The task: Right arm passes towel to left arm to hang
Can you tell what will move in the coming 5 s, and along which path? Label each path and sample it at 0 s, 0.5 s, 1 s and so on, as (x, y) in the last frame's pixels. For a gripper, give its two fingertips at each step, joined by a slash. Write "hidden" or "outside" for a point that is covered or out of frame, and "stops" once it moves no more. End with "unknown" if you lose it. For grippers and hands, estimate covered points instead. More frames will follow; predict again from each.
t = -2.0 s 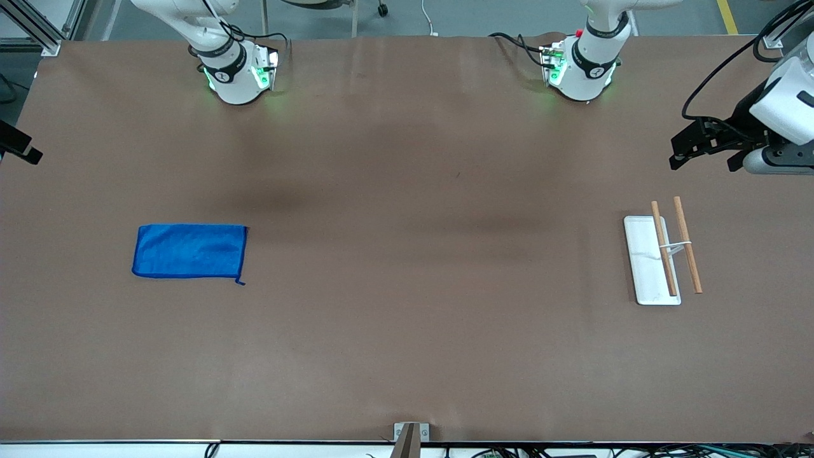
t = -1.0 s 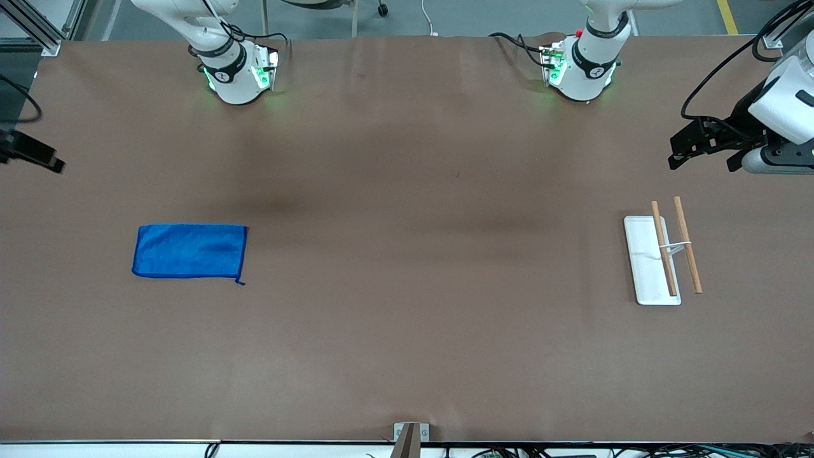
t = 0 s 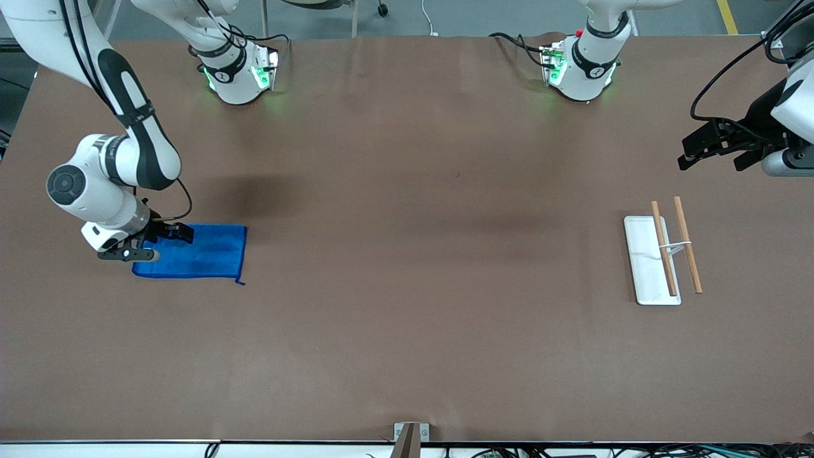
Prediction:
blue towel: (189, 251) (189, 251) (189, 251) (189, 250) (189, 250) (190, 249) (209, 246) (282, 236) (365, 219) (408, 188) (446, 161)
robot's left gripper: (683, 165)/(734, 166) (679, 170)/(728, 169) (675, 174)/(724, 172) (675, 174)/(725, 172) (675, 174)/(725, 172) (674, 174)/(724, 172) (669, 174)/(719, 173) (666, 174)/(715, 173) (643, 170)/(687, 173) (593, 155)/(623, 169) (558, 144)/(572, 159)
robot's right gripper: (154, 240)/(187, 240) (162, 242)/(194, 242) (166, 244)/(196, 244) (170, 243)/(198, 243) (182, 245)/(188, 245) (174, 240)/(175, 240) (191, 235)/(192, 235) (278, 228)/(279, 228) (367, 206)/(368, 206) (421, 165)/(421, 165) (444, 153)/(444, 153)

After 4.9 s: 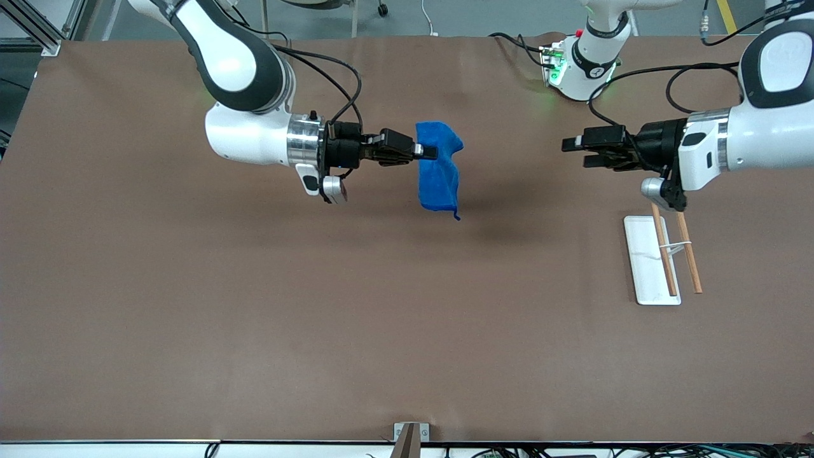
blue towel: (439, 165) (463, 152) (465, 155) (469, 152) (472, 149) (476, 148) (479, 150) (506, 173) (538, 201) (588, 224) (654, 243)
robot's left gripper: (565, 146)/(585, 161) (549, 142)/(551, 154) (535, 137)/(526, 147) (498, 142)/(491, 151) (502, 153)/(486, 163) (493, 157)/(482, 165) (489, 163)/(488, 164) (495, 166)/(495, 166) (523, 183)/(523, 183) (584, 204)/(585, 204) (668, 225)/(668, 225)
robot's right gripper: (438, 154)/(438, 154) (461, 140)/(461, 140) (465, 144)/(465, 144) (474, 135)/(474, 135) (475, 134)/(475, 134) (475, 134)/(475, 134) (475, 134)/(475, 134) (471, 144)/(467, 138) (396, 206)/(394, 195) (303, 251)/(309, 243) (201, 270)/(224, 266)

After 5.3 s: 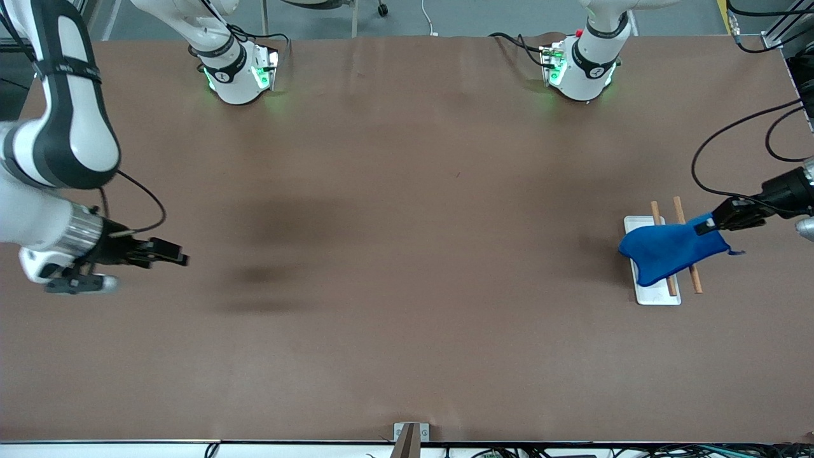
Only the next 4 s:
blue towel: (672, 249) (696, 248) (679, 250) (667, 251) stops
robot's left gripper: (698, 232)/(699, 232) (748, 231)/(749, 231) (753, 232)/(757, 234) (756, 233)/(778, 238) (725, 233)/(767, 235) (691, 202)/(739, 201) (716, 182)/(769, 181) (711, 174)/(765, 174) (697, 172)/(751, 171)
robot's right gripper: (148, 263)/(182, 261) (43, 204)/(88, 206) outside/(49, 158) stops

